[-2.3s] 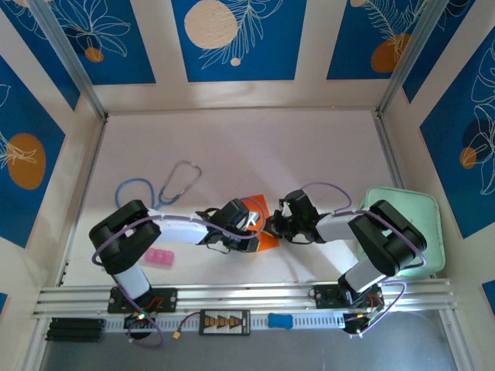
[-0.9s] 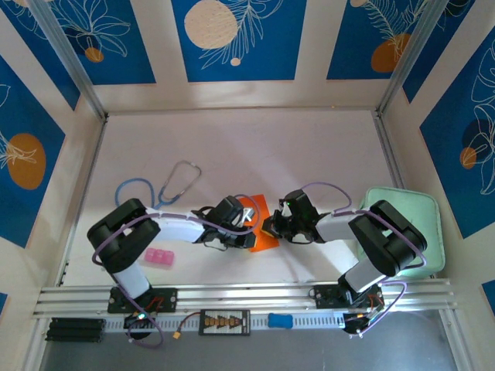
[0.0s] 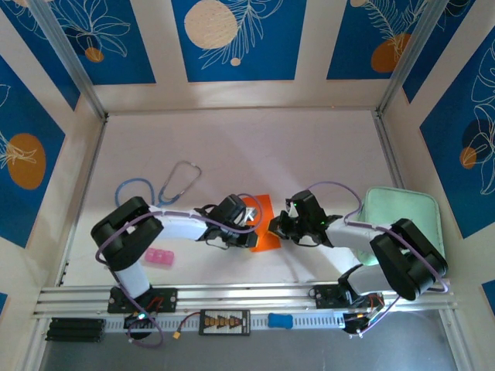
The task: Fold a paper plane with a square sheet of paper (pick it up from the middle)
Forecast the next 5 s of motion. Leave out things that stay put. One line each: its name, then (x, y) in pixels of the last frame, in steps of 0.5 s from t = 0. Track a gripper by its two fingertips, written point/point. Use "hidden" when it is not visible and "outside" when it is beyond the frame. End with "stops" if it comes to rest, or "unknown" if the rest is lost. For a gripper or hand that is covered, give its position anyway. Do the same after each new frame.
robot's right gripper: (269, 228)/(269, 228) (268, 228)/(268, 228) (261, 225)/(262, 226) (261, 225)/(261, 226) (261, 225)/(262, 225) (261, 225)/(262, 225) (261, 225)/(262, 225) (261, 225)/(262, 225) (264, 227)/(264, 227) (262, 230)/(262, 230) (274, 218)/(274, 218)

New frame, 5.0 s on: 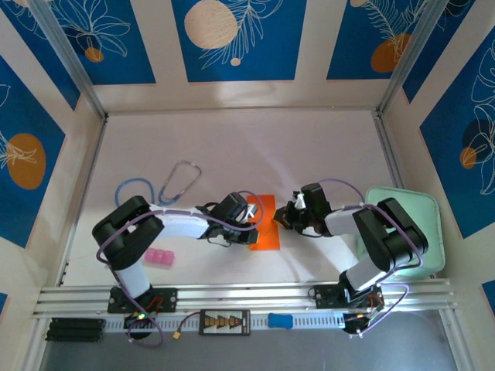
robot's right gripper: (274, 218)/(275, 218) (270, 216)/(271, 216) (270, 224)/(270, 224) (270, 224)/(270, 224) (270, 224)/(270, 224) (268, 223)/(268, 223) (262, 229)/(262, 229) (261, 229)/(262, 229) (262, 229)/(264, 230) (264, 234)/(271, 238) (266, 241)/(274, 245)

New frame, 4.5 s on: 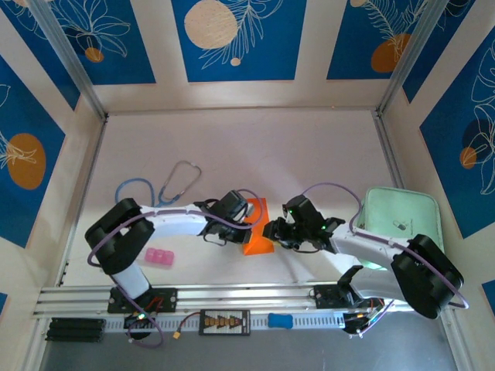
orange paper sheet: (255, 226) (255, 226) (255, 225) (253, 224) (254, 224) (254, 224) (258, 218) (262, 211) (267, 204) (262, 209) (258, 214)
robot's left gripper: (247, 238)/(248, 238) (248, 239)/(248, 239) (248, 239)/(248, 239) (248, 239)/(248, 239) (248, 239)/(248, 239) (248, 239)/(248, 239) (243, 228)/(248, 229) (217, 214)/(228, 215) (172, 210)/(186, 207) (169, 211)/(183, 208) (222, 218)/(234, 218)
robot's right gripper: (264, 234)/(271, 238) (266, 241)/(274, 245) (257, 233)/(267, 240) (258, 225)/(267, 231) (255, 217)/(263, 222) (256, 219)/(260, 222) (262, 216)/(262, 216) (282, 192)/(283, 192) (268, 200)/(269, 200) (237, 219)/(250, 214) (262, 210)/(264, 211)

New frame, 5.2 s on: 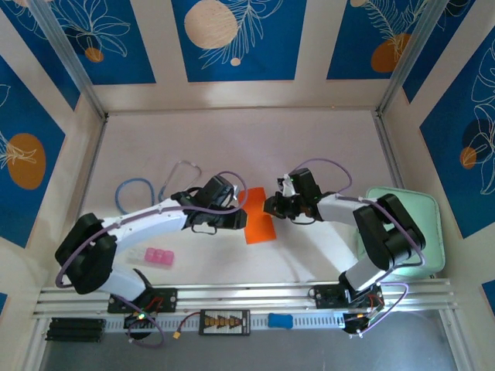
robot's left gripper: (232, 221)/(243, 221) (236, 218)/(247, 216) (240, 223)/(248, 221) (240, 225)/(247, 223) (243, 223)/(248, 221) (244, 223)/(245, 223) (240, 221)/(241, 221) stops
robot's right gripper: (263, 209)/(264, 210) (265, 218)/(265, 218) (265, 217)/(265, 218) (265, 217)/(265, 218) (265, 218)/(265, 218) (263, 217)/(265, 219) (251, 226)/(265, 222) (240, 247)/(249, 230) (244, 237)/(248, 229) (244, 235)/(247, 230) (247, 232)/(247, 231)

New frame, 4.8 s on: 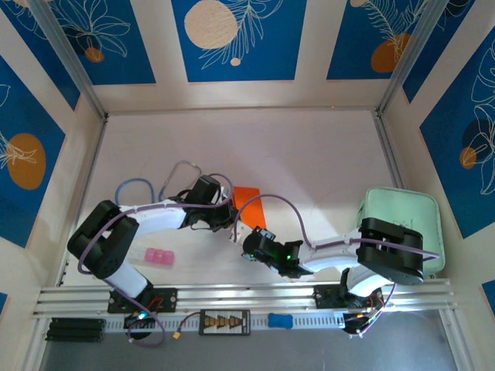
orange paper sheet: (249, 211) (247, 212) (245, 215) (243, 219) (241, 224) stops
robot's left gripper: (240, 220)/(241, 220) (238, 219)/(241, 217) (220, 210)/(227, 206) (238, 200)/(241, 199) (240, 211)/(241, 211) stops
robot's right gripper: (246, 233)/(247, 230) (247, 232)/(247, 232) (242, 236)/(242, 236) (236, 239)/(236, 239) (236, 237)/(236, 237) (239, 231)/(239, 231) (245, 230)/(245, 230) stops

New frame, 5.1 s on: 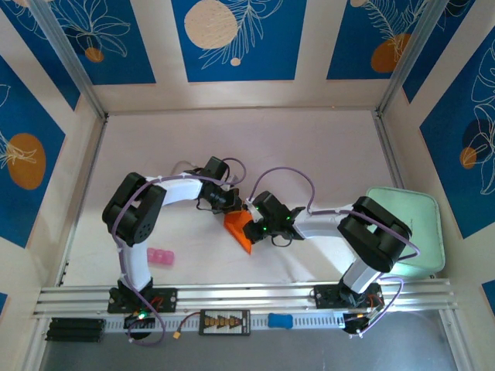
robot's left gripper: (241, 212)/(241, 211) (241, 212)/(241, 211) (241, 212)/(241, 211) (241, 212)/(241, 211) (240, 211)/(241, 211) (234, 202)/(237, 201) (234, 221)/(234, 221) (241, 229)/(242, 229) (242, 229)/(243, 229) (237, 227)/(238, 226) (239, 227)/(239, 226)

